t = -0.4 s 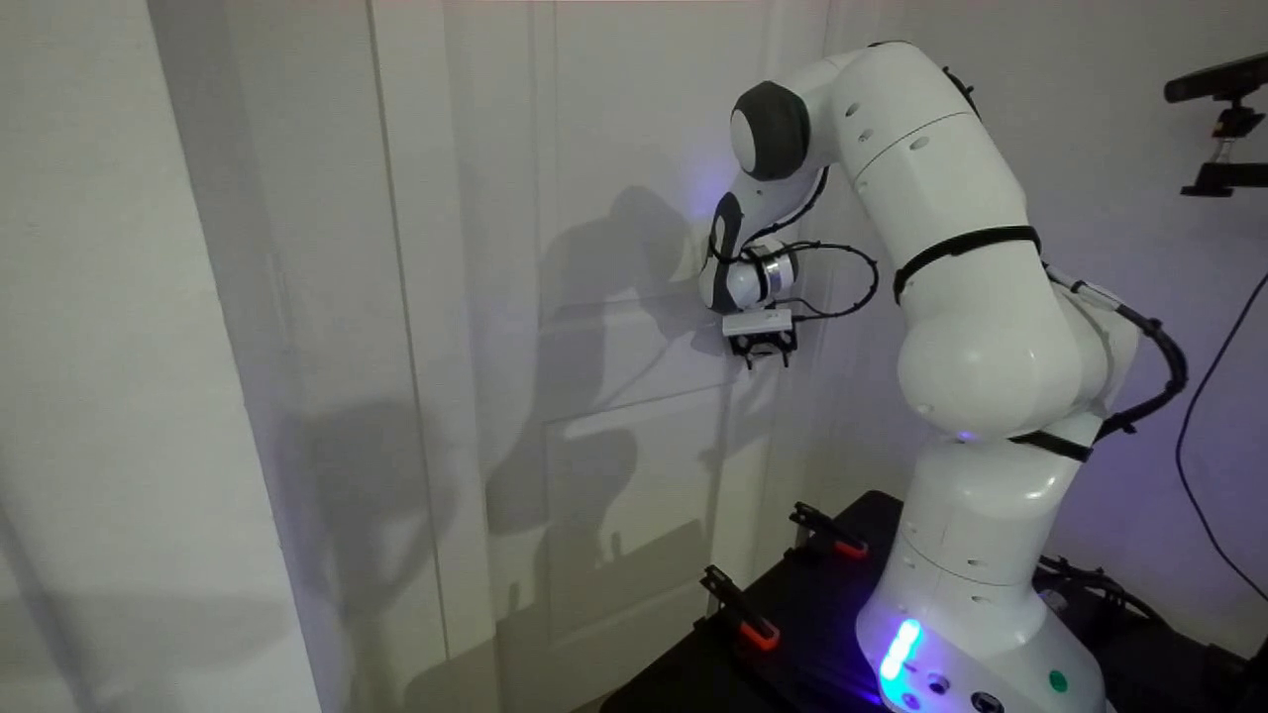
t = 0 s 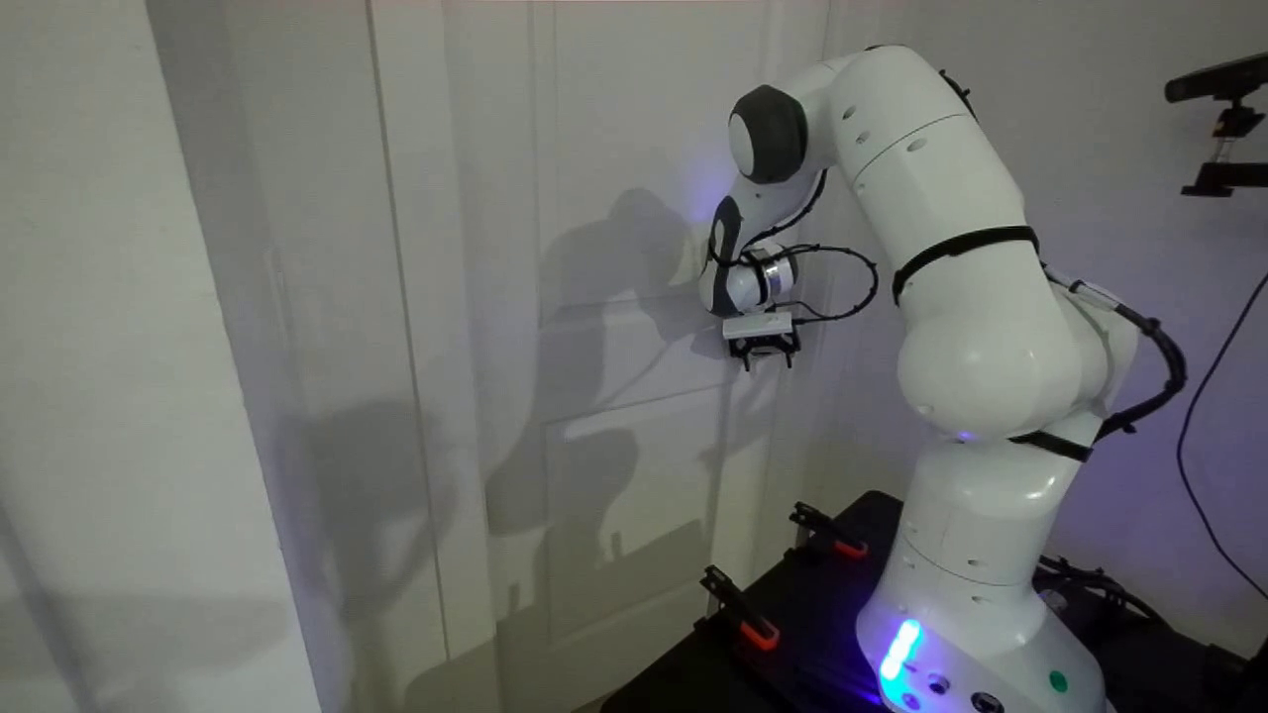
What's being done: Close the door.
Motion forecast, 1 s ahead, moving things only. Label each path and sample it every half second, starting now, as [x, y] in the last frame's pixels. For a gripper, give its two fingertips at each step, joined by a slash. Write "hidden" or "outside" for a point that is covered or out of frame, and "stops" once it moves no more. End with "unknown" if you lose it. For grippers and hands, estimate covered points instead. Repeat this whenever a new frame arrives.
gripper: [788, 364]/[749, 368] [787, 364]/[749, 367] [782, 316]/[743, 312]

